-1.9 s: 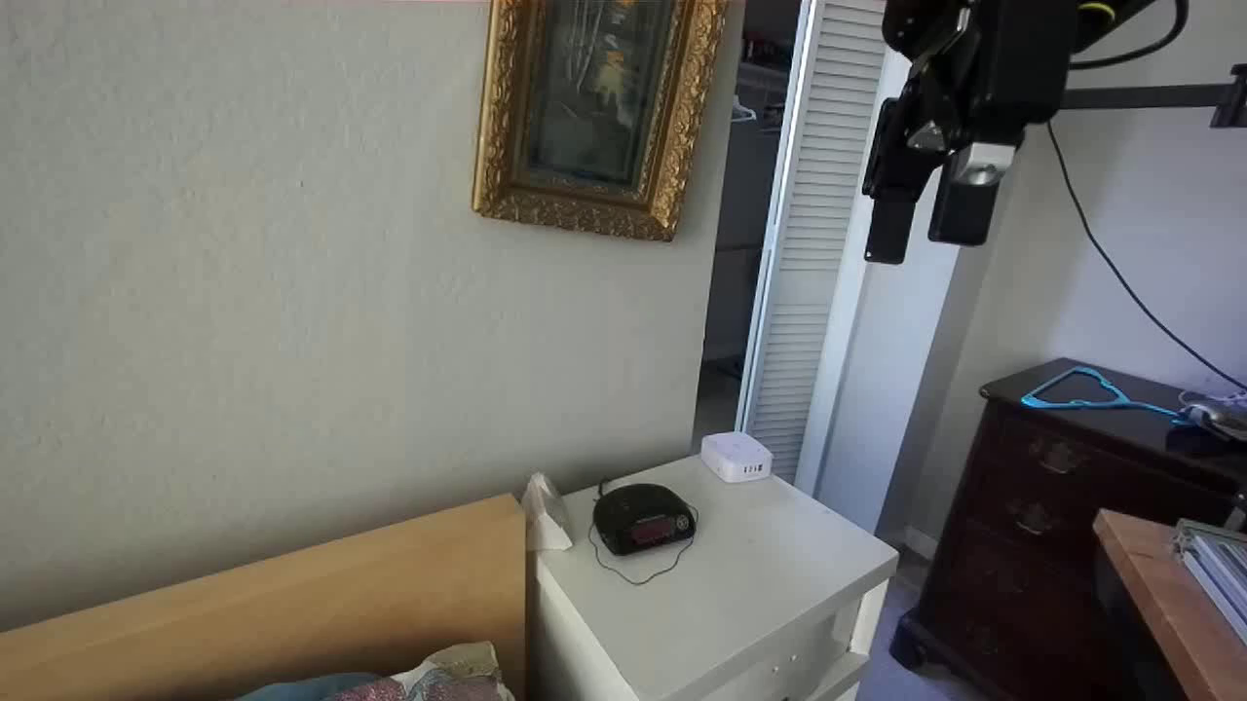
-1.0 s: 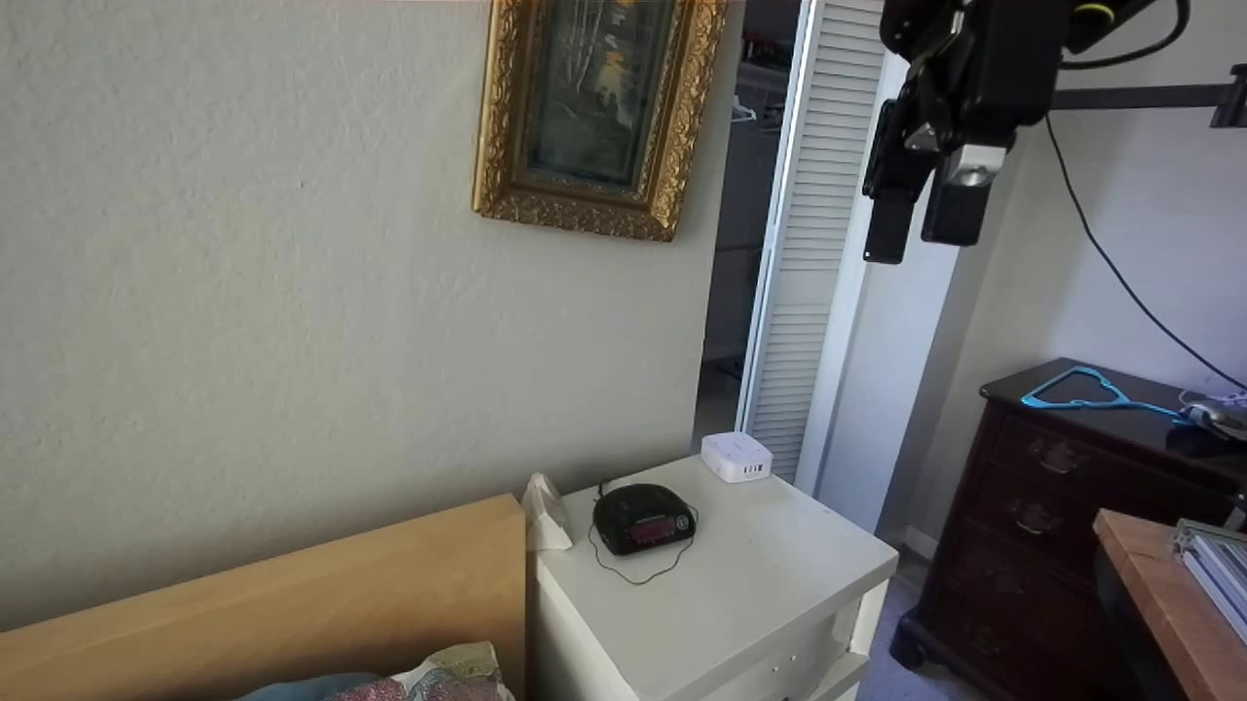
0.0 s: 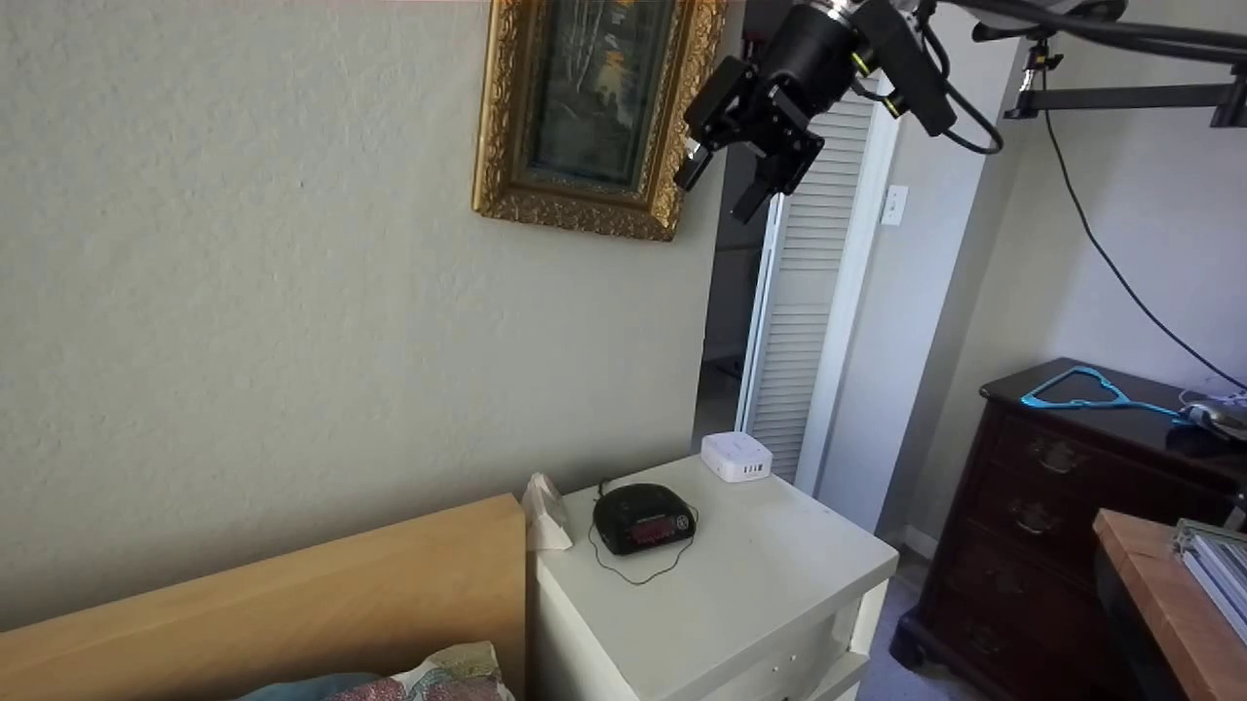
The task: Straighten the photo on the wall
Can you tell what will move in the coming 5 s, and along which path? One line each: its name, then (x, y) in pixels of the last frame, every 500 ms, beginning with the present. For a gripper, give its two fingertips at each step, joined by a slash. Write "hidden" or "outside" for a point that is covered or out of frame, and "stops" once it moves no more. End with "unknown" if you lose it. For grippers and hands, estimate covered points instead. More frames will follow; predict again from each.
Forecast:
gripper: (736, 219)/(683, 188) (749, 163)/(702, 129) (806, 127)/(761, 100) (789, 111)/(733, 73) (781, 141)/(717, 107) (783, 148)/(716, 120) (762, 129)/(704, 101) (772, 118)/(721, 101) (757, 109)/(707, 98) (743, 119)/(693, 109) (729, 131)/(680, 119)

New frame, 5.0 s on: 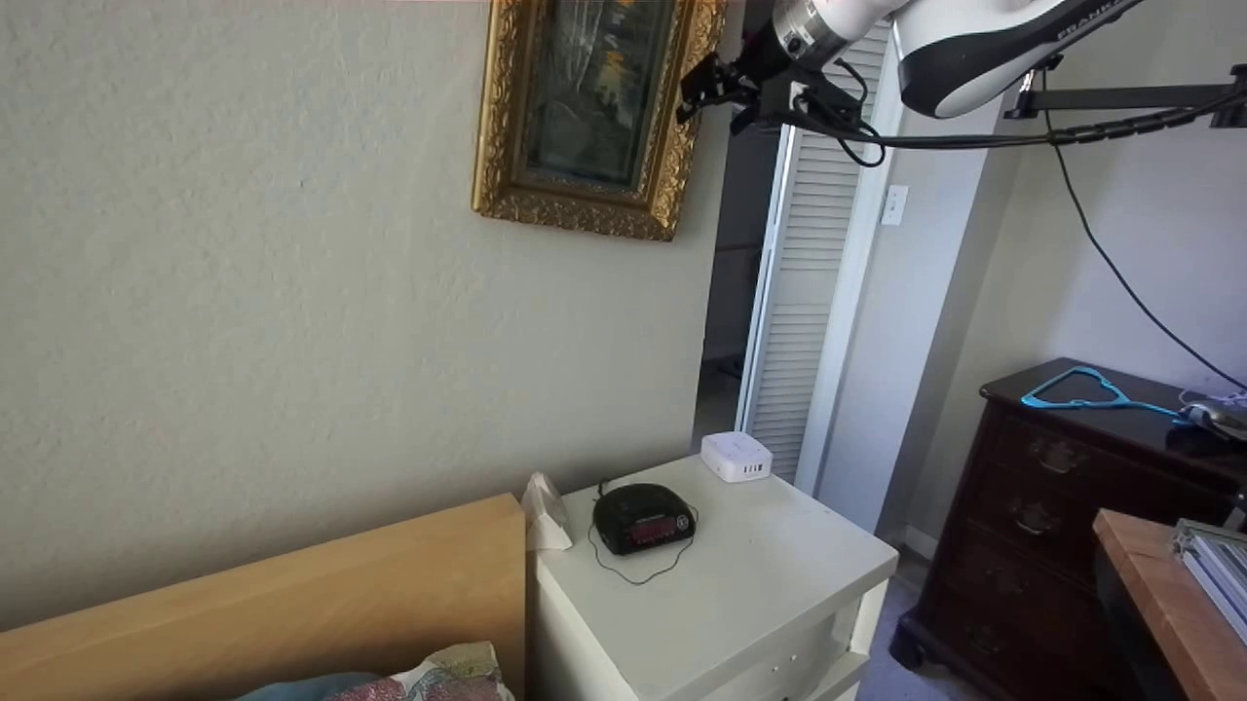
gripper: (729, 131)/(680, 119) (709, 138)/(671, 128) (711, 140)/(678, 130) (702, 136)/(682, 130) (704, 134)/(686, 128) (708, 132)/(690, 126) (713, 129)/(696, 124) (719, 130)/(696, 124) stops

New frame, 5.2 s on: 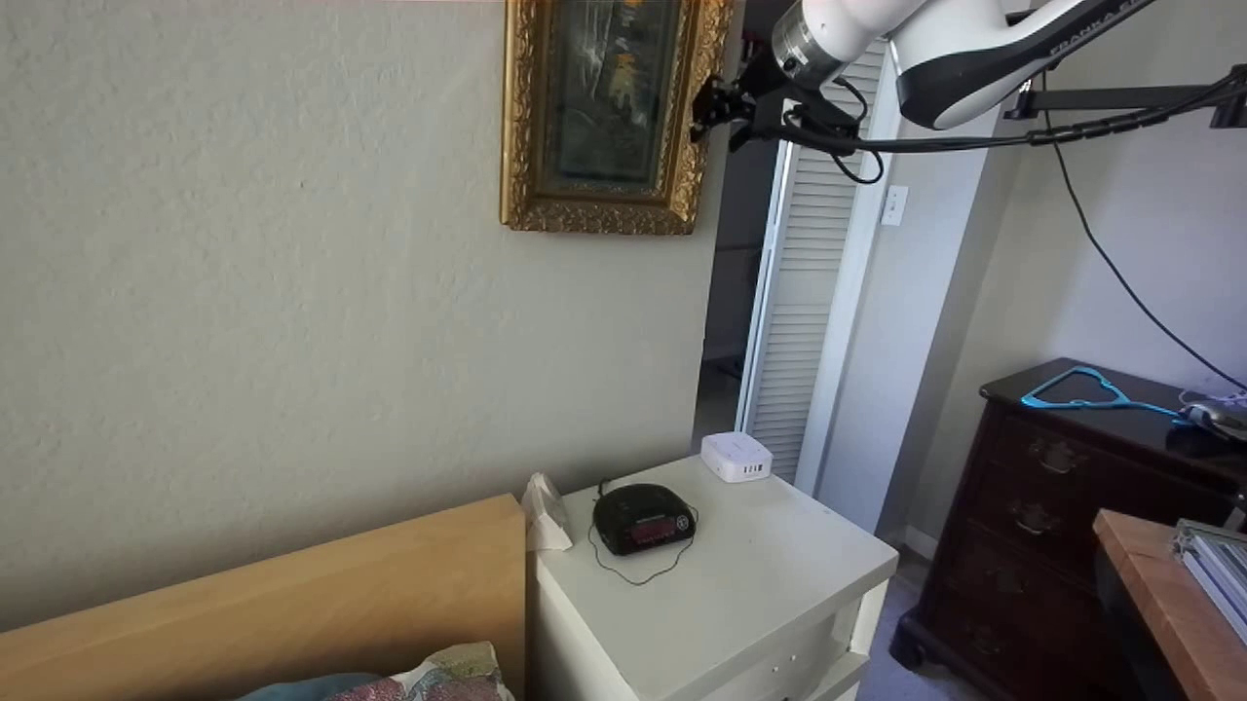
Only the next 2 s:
gripper: (728, 147)/(693, 138) (755, 146)/(706, 132) (799, 125)/(751, 106) (823, 120)/(775, 100) (816, 150)/(773, 129)

